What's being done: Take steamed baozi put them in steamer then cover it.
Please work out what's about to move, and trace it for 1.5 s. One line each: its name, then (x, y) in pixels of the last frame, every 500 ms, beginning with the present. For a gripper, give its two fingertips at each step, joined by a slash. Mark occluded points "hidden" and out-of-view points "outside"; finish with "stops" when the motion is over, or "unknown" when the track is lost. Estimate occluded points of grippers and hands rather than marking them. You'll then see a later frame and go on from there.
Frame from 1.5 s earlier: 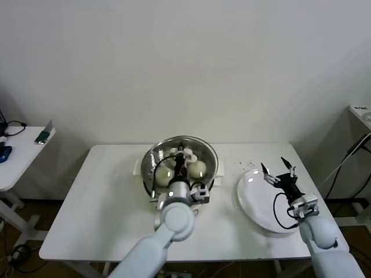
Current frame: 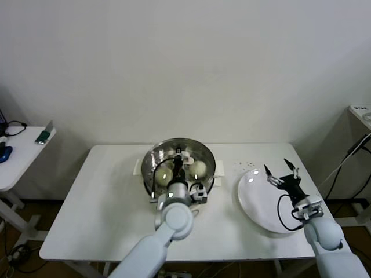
robot's left gripper: (179, 145)/(179, 147) (179, 143)/(179, 150) (168, 144)/(172, 161) (146, 147)/(157, 165)

